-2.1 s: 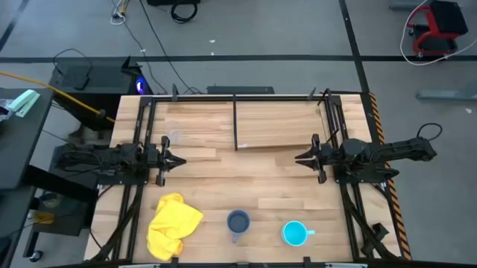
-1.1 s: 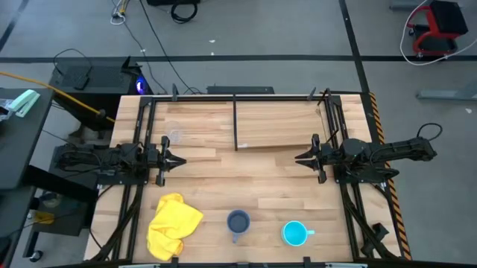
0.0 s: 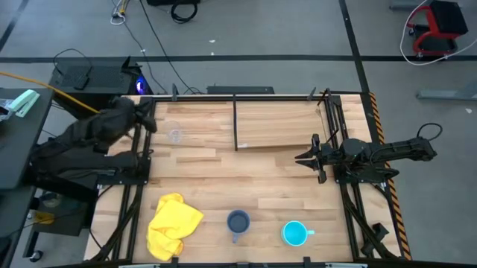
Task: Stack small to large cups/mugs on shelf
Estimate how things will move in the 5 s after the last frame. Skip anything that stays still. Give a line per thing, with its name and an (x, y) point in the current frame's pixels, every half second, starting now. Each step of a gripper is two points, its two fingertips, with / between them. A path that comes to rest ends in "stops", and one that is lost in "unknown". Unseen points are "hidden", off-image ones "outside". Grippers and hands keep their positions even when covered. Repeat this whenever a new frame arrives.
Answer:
clear plastic cup: (174, 133) (174, 133) (174, 133) (174, 133) (175, 131) (180, 133) (200, 138) (217, 142) (233, 146) (245, 149) (249, 151)
robot's left gripper: (150, 103)/(152, 104) (153, 117)/(156, 118) (162, 121)/(167, 123) (164, 123)/(169, 125) (167, 122)/(169, 123) (173, 126)/(173, 126) (195, 129)/(195, 129) (212, 130)/(212, 130) (229, 140)/(229, 140) (247, 149)/(247, 149) (248, 146)/(249, 146)
robot's right gripper: (295, 161)/(295, 158) (295, 161)/(295, 158) (295, 161)/(295, 158) (295, 161)/(295, 158) (295, 161)/(295, 158) (295, 161)/(295, 158) (295, 161)/(295, 158) (295, 161)/(295, 158) (296, 159)/(295, 156) (296, 151)/(296, 149) (294, 147)/(296, 145)

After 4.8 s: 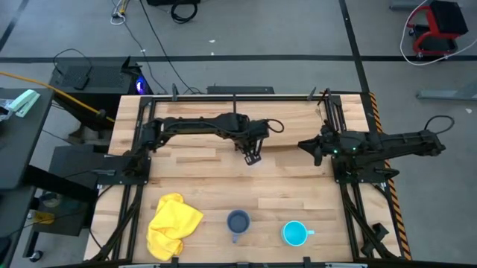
clear plastic cup: (249, 151) (250, 151) (249, 153) (247, 155) (243, 161) (239, 166) stops
robot's left gripper: (248, 148)/(248, 148) (251, 149)/(251, 149) (252, 150)/(252, 150) (251, 151)/(251, 151) (251, 158)/(251, 158) (250, 162)/(250, 162) (246, 168)/(246, 168) (247, 168)/(248, 169) (245, 165)/(246, 169) (226, 148)/(228, 153) (219, 138)/(221, 142)
robot's right gripper: (297, 145)/(298, 143) (290, 152)/(291, 150) (289, 157)/(291, 155) (289, 158)/(291, 155) (289, 158)/(291, 155) (289, 162)/(291, 160) (289, 168)/(291, 166) (289, 168)/(290, 166) (288, 168)/(290, 166) (282, 163)/(284, 161) (281, 163)/(282, 160)

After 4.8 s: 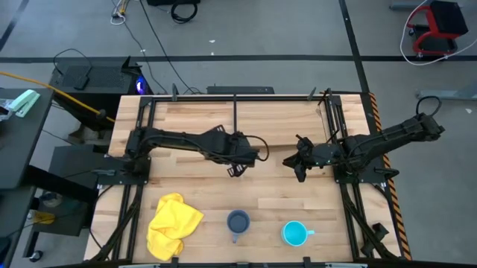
clear plastic cup: (237, 167) (237, 167) (237, 167) (237, 167) (237, 167) (237, 167) (244, 160) (254, 147) (258, 138) (257, 130) (255, 125)
robot's left gripper: (228, 146)/(230, 150) (201, 132)/(204, 135) (183, 139)/(185, 140) (183, 147)/(185, 148) (187, 148)/(188, 149) (188, 148)/(189, 149) (189, 148)/(190, 149) (189, 148)/(190, 149) (193, 148)/(193, 149) stops
robot's right gripper: (283, 163)/(284, 161) (272, 159)/(273, 157) (250, 163)/(250, 160) (242, 160)/(243, 156) (242, 161)/(243, 158) (241, 164)/(242, 161) (242, 163)/(242, 163) (253, 149)/(253, 149) (273, 108)/(273, 108) (266, 115)/(266, 115) (263, 119)/(263, 119)

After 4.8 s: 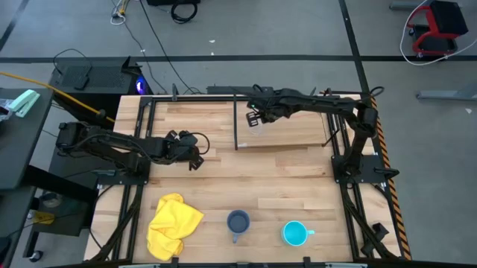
robot's right gripper: (264, 118)/(264, 118) (261, 119)/(261, 119) (259, 119)/(262, 118) (261, 120)/(264, 118) (286, 164)/(288, 161) (293, 214)/(295, 210) (299, 225)/(300, 221) (300, 224)/(302, 220) (300, 225)/(301, 221) (296, 223)/(297, 219) (294, 220)/(294, 218)

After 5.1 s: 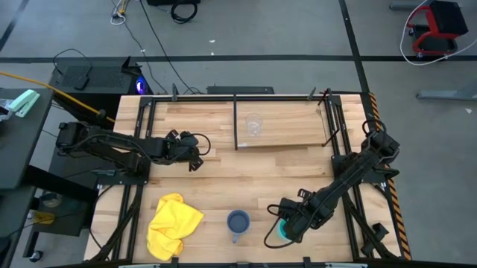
turquoise mug: (290, 229) (275, 208) (276, 159) (278, 130) (278, 120) (275, 126) (280, 124) stops
robot's right gripper: (293, 219)/(293, 218) (278, 201)/(279, 201) (283, 151)/(283, 151) (297, 110)/(297, 110) (293, 118)/(293, 118) (286, 123)/(286, 123) (289, 121)/(290, 121) (291, 122)/(292, 122) (291, 123)/(294, 123) (291, 120)/(296, 120) (300, 124)/(303, 123)

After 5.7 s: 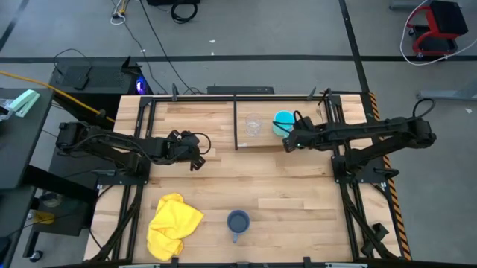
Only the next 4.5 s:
robot's right gripper: (296, 135)/(296, 135) (290, 136)/(290, 136) (288, 140)/(289, 140) (270, 169)/(270, 169) (258, 193)/(258, 193) (246, 206)/(246, 205) (246, 216)/(247, 214) (243, 213)/(244, 207) stops

